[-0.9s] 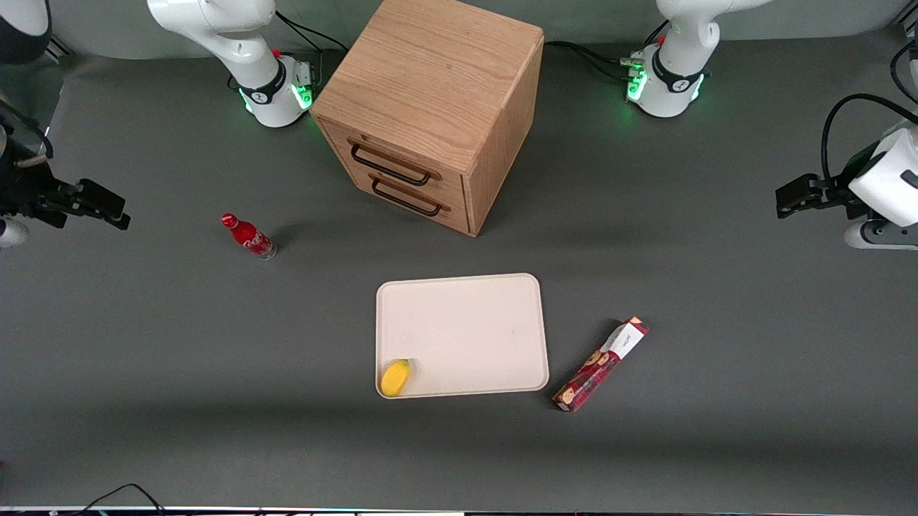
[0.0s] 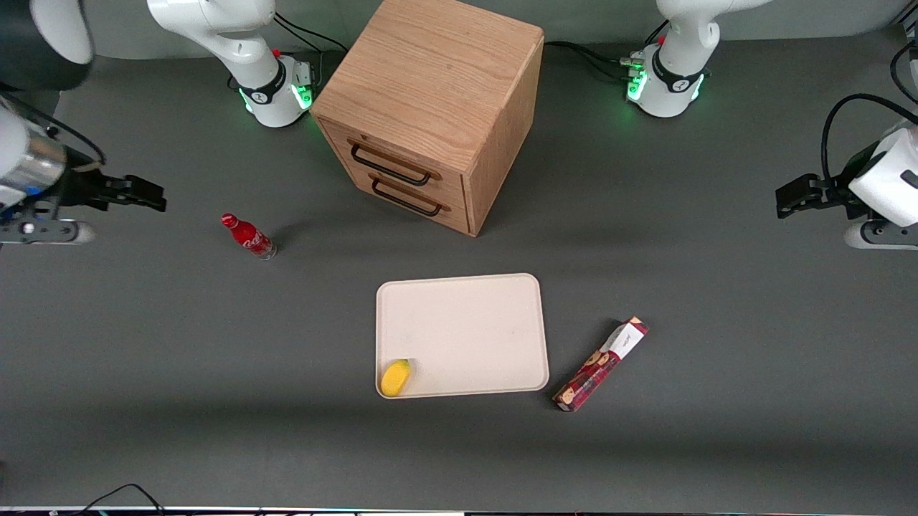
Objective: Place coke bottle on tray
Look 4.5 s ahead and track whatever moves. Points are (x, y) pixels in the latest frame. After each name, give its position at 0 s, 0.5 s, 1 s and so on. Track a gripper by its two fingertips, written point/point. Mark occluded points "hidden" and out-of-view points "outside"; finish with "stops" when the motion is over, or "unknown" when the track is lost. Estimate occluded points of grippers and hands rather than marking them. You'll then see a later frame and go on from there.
red coke bottle: (250, 238) (250, 238) (250, 238) (250, 238) (242, 236) (207, 227) (234, 227) (340, 262) (394, 304) (390, 304)
gripper: (111, 206)/(163, 207) (195, 216)/(235, 217) (220, 222)/(248, 222) (220, 226)/(244, 226) (227, 227)/(239, 228) (191, 225)/(205, 225) (167, 201)/(185, 202) (313, 254)/(329, 259) (373, 294)/(386, 300) (361, 293)/(392, 305)

